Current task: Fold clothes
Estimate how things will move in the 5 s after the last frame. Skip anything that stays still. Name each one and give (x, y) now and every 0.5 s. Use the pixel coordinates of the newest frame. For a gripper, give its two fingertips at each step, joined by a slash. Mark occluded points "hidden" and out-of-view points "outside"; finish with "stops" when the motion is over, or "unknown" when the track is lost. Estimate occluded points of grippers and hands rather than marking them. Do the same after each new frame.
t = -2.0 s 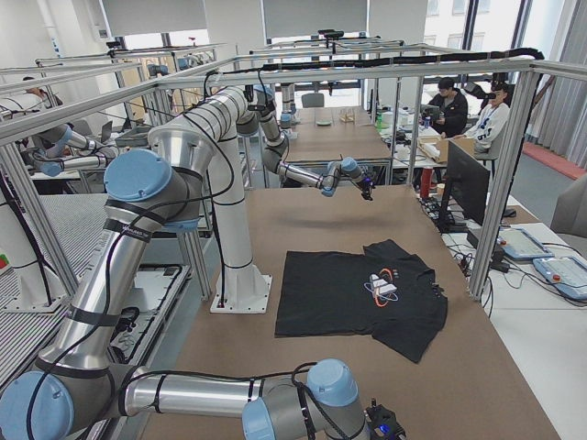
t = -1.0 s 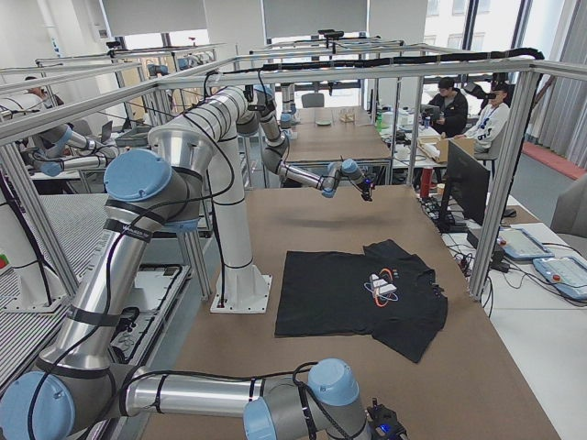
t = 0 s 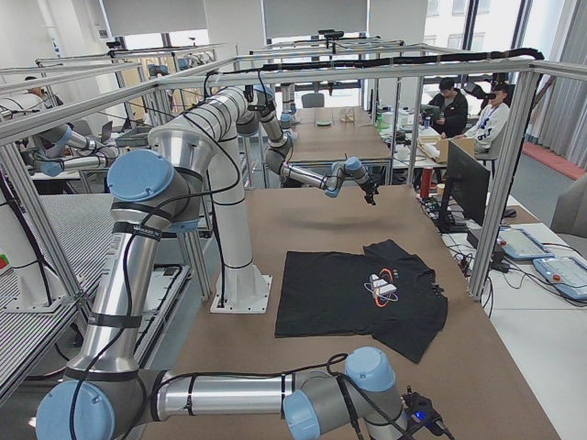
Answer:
left gripper: (372, 205)/(375, 204) (376, 212)/(378, 210) (379, 218)/(382, 216) (383, 224)/(385, 221) (383, 224)/(386, 222) (384, 224)/(387, 222) (386, 224)/(388, 222) (386, 224)/(388, 221) (387, 224)/(389, 221) (388, 224)/(390, 221) (389, 229)/(390, 226)
right gripper: outside outside outside (407, 370)/(413, 368) (412, 368)/(418, 366) (413, 367)/(418, 365) (413, 367)/(417, 365) (411, 352)/(414, 350) (408, 326)/(410, 325) (405, 305)/(407, 304) (407, 303)/(409, 302)

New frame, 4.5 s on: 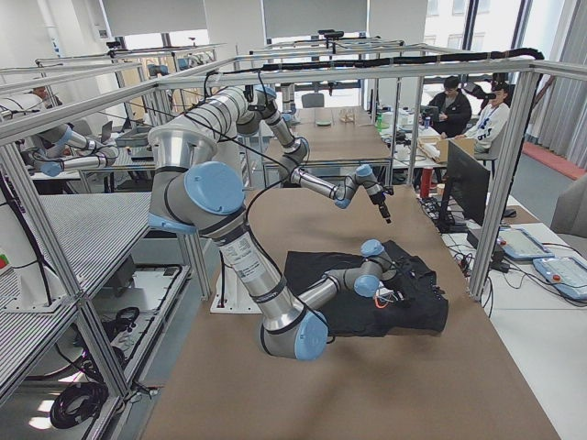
left gripper: (388, 224)/(390, 221) (389, 229)/(390, 227) (389, 235)/(391, 233) (390, 241)/(392, 239) (388, 242)/(390, 241) (389, 242)/(391, 241) (391, 241)/(393, 240) (394, 241)/(396, 240) (398, 252)/(400, 251) (403, 260)/(405, 259) (405, 255)/(407, 253)

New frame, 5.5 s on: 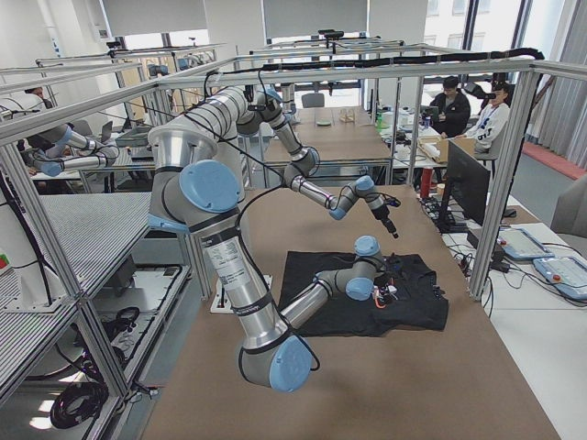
left gripper: (395, 238)/(398, 236) (371, 239)/(374, 236) (347, 239)/(349, 236) (326, 241)/(328, 239) (312, 245)/(314, 243) (311, 243)/(313, 241) (310, 242)/(312, 239) (310, 243)/(312, 240) (309, 243)/(311, 241) (304, 246)/(306, 244) (299, 249)/(300, 247)
right gripper: (389, 303)/(397, 300) (362, 321)/(370, 317) (335, 338)/(343, 334) (309, 350)/(317, 346) (288, 353)/(295, 349) (278, 349)/(285, 346) (271, 345)/(277, 342) (274, 340)/(279, 337) (276, 335)/(280, 333) stops

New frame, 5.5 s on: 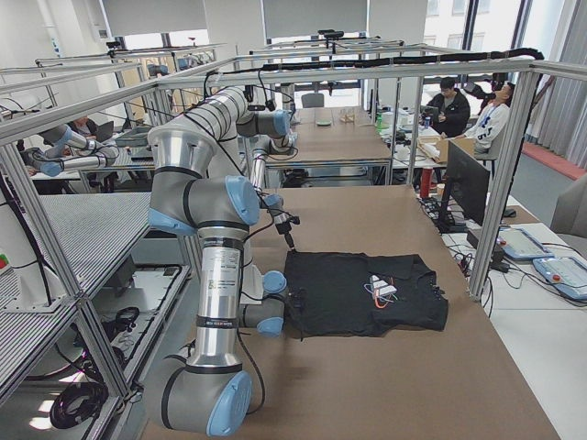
black printed T-shirt: (362, 294) (363, 294) (357, 294) (347, 294) (337, 295) (337, 296) (344, 296) (352, 296) (359, 297) (364, 300) (366, 304)
left gripper: (293, 251)/(295, 250) (290, 249)/(292, 248) (287, 243)/(288, 242) (284, 233)/(286, 232) (281, 223)/(283, 223) (296, 219)/(298, 219) (323, 224)/(325, 223) (352, 231)/(354, 230) (377, 237)/(379, 236) (378, 238)/(380, 237) (380, 237)/(385, 236)
right gripper: (280, 330)/(283, 329) (280, 329)/(283, 328) (280, 322)/(283, 321) (279, 311)/(282, 310) (278, 300)/(281, 299) (299, 307)/(302, 306) (330, 318)/(333, 317) (361, 328)/(364, 327) (389, 337)/(392, 336) (400, 344)/(403, 343) (404, 343)/(408, 341)

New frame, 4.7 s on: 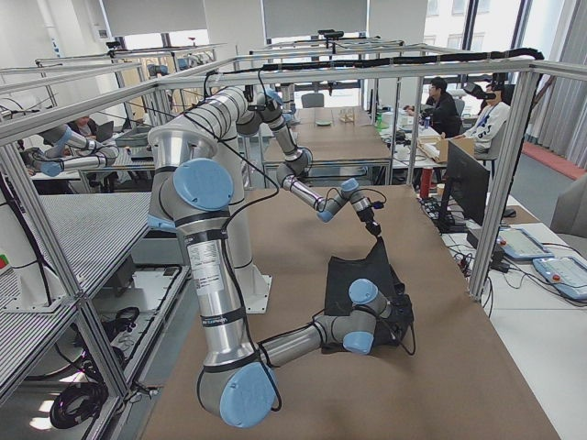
black printed T-shirt: (366, 302) (366, 304) (366, 307) (366, 307) (366, 307) (366, 307) (365, 307) (365, 307) (353, 304) (344, 302) (341, 302)
left gripper: (378, 238)/(381, 237) (381, 236)/(386, 235) (383, 234)/(392, 233) (383, 232)/(392, 231) (383, 230)/(393, 228) (383, 230)/(393, 228) (383, 229)/(393, 228) (383, 229)/(393, 228) (383, 229)/(393, 228) (379, 230)/(388, 229) (368, 234)/(376, 233)
right gripper: (404, 346)/(406, 345) (404, 342)/(409, 340) (401, 340)/(408, 336) (371, 347)/(379, 343) (342, 353)/(349, 350) (336, 353)/(342, 350) (332, 352)/(337, 350) (328, 351)/(331, 350) (307, 339)/(310, 338) (300, 334)/(303, 332) (314, 342)/(320, 340)

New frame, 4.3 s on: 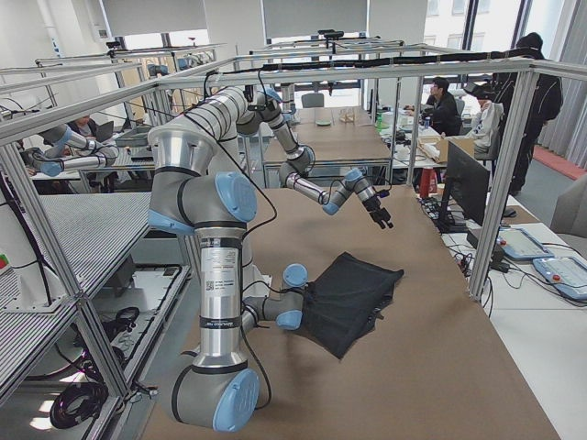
black printed T-shirt: (345, 302) (342, 302) (339, 302) (338, 302) (338, 302) (342, 300) (350, 297) (358, 294) (368, 293) (379, 295) (380, 295)
left gripper: (383, 228)/(393, 227) (373, 232)/(381, 232) (362, 236)/(369, 236) (352, 243)/(358, 243) (343, 252)/(347, 250) (348, 254)/(351, 253) (363, 253)/(366, 252) (378, 252)/(381, 251) (400, 254)/(402, 252) (425, 257)/(428, 254) (425, 247)/(428, 243)
right gripper: (293, 330)/(296, 329) (308, 339)/(313, 337) (323, 347)/(330, 344) (327, 348)/(334, 346) (329, 348)/(337, 346) (330, 348)/(338, 346) (330, 348)/(338, 346) (330, 348)/(338, 346) (334, 346)/(341, 344) (339, 342)/(346, 341) (361, 324)/(367, 322)

